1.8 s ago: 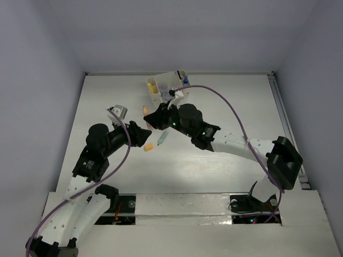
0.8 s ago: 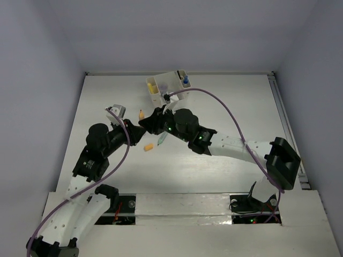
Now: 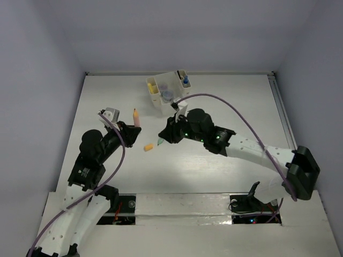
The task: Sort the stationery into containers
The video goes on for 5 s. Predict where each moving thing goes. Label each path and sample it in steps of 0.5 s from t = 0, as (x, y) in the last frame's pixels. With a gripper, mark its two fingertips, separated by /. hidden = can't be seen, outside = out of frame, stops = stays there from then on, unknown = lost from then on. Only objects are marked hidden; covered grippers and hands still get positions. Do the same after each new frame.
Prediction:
orange highlighter: (137, 120) (138, 120) (132, 115) (131, 113) (132, 113) (128, 115) (129, 118) stops
orange cap: (148, 147) (148, 147) (148, 147) (150, 145) hidden hidden (156, 96) (142, 95) (128, 98) (128, 99) (129, 103)
robot's left gripper: (138, 127)/(139, 127) (140, 128)/(142, 129) (135, 119)/(137, 121) (135, 117)/(136, 119) (136, 117)/(138, 119) (131, 119)/(133, 120) (132, 125)/(134, 125) stops
robot's right gripper: (158, 135)/(160, 133) (154, 151)/(158, 141) (149, 150)/(151, 140) (148, 154)/(149, 143) (147, 147)/(147, 144) (147, 142)/(148, 139) (153, 101)/(157, 99) (141, 92)/(144, 91) (124, 96)/(128, 95) (124, 97)/(128, 96) (126, 101)/(129, 100)

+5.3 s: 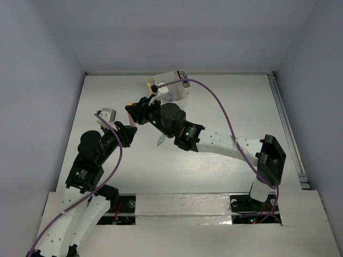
orange highlighter: (132, 119) (133, 122) (136, 125) (142, 127) (145, 120) (150, 102) (155, 84) (152, 83) (151, 85) (152, 87) (154, 91)
orange cap: (130, 108) (132, 110) (135, 115) (143, 117) (145, 109) (148, 91) (152, 73) (148, 72) (147, 74) (148, 77) (151, 82)
robot's left gripper: (133, 126)/(135, 127) (134, 128)/(136, 129) (137, 133)/(139, 134) (142, 135)/(143, 135) (141, 130)/(144, 131) (117, 122)/(137, 125) (116, 124)/(136, 127) stops
robot's right gripper: (125, 107)/(129, 105) (127, 111)/(131, 109) (131, 117)/(134, 116) (138, 120)/(141, 119) (140, 113)/(143, 112) (153, 69)/(157, 69) (147, 72)/(150, 71) (144, 74)/(147, 72) (143, 74)/(146, 72) (145, 72)/(148, 71) (146, 82)/(152, 78)

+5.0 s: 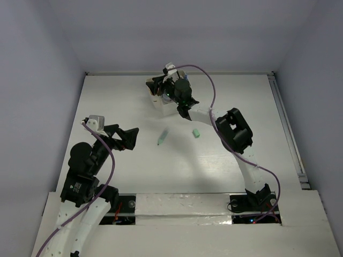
green highlighter: (163, 137) (163, 137) (163, 137) (163, 137) (165, 137) (166, 137) hidden (175, 130) (176, 128) (175, 125) (173, 123)
robot's right gripper: (146, 82)/(152, 78) (160, 75)/(162, 74) (179, 111)/(184, 109) (161, 141)/(166, 137) (155, 139)/(155, 139) (161, 142)/(161, 142) (172, 138)/(172, 138) (181, 132)/(181, 132) (176, 126)/(180, 125) (170, 125)/(180, 124) (168, 123)/(175, 122)

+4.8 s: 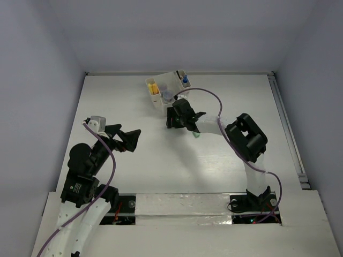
green highlighter: (173, 123) hidden hidden hidden (162, 117) (147, 118) (140, 117) (137, 118) (135, 119) (145, 124) (151, 132)
robot's left gripper: (121, 124)/(140, 129) (121, 124)/(140, 129) (121, 124)/(140, 129) (120, 124)/(138, 126) (137, 127)/(150, 129) (141, 129)/(150, 130) (141, 128)/(146, 128) (141, 126)/(144, 127) (139, 128)/(141, 129) (148, 132)/(150, 133) (153, 140)/(155, 142)
robot's right gripper: (167, 123)/(177, 122) (167, 123)/(174, 122) (169, 122)/(174, 121) (171, 122)/(174, 121) (167, 119)/(170, 118) (145, 117)/(148, 115) (137, 115)/(140, 114) (134, 118)/(137, 117) (135, 123)/(142, 120) (182, 118)/(192, 115) (195, 131)/(209, 128)

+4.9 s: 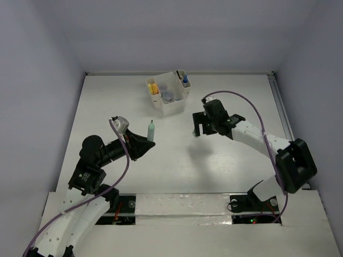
green highlighter: (151, 132) (151, 132) (151, 131) (151, 130) (151, 129) (150, 128) (149, 127) (147, 126) (145, 129) (142, 133) (140, 134)
green cap: (196, 133) (196, 133) (199, 132) (188, 118) (168, 114) (151, 109) (149, 112) (147, 115) (145, 119) (143, 123) (140, 125)
robot's left gripper: (153, 140)/(154, 141) (153, 140)/(154, 141) (153, 139)/(154, 141) (154, 139)/(155, 140) (153, 136)/(154, 137) (152, 136)/(154, 137) (151, 136)/(153, 136) (150, 135)/(151, 136) (146, 136)/(147, 137) (143, 141)/(145, 142) (140, 143)/(142, 144)
robot's right gripper: (195, 131)/(210, 128) (191, 132)/(202, 129) (195, 132)/(198, 131) (183, 115)/(186, 114) (149, 108)/(152, 107) (149, 103)/(152, 102) (147, 106)/(150, 105) (144, 110)/(147, 109) (141, 114)/(144, 113) (139, 121)/(142, 121) (136, 125)/(139, 124)

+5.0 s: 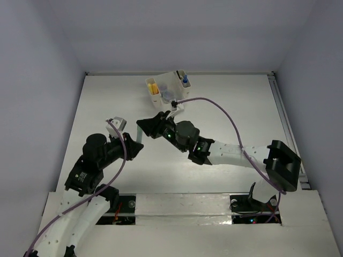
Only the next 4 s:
green highlighter: (139, 134) (139, 131) (151, 119) (156, 84) (154, 86) hidden hidden (155, 98) (155, 98)
green cap: (140, 125) (141, 122) (151, 108) (156, 72) (152, 76) (154, 87) hidden (153, 92) (153, 92)
robot's left gripper: (140, 142)/(142, 143) (139, 140)/(141, 140) (132, 124)/(146, 128) (123, 125)/(142, 130) (122, 125)/(140, 129) (121, 125)/(140, 129) (119, 124)/(138, 128) (115, 123)/(135, 126) (109, 120)/(128, 123)
robot's right gripper: (136, 125)/(139, 124) (137, 122)/(140, 121) (150, 100)/(153, 100) (151, 68)/(155, 67) (148, 69)/(152, 68) (152, 82)/(155, 80) (146, 84)/(161, 77) (180, 79)/(197, 73) (225, 125)/(238, 123)

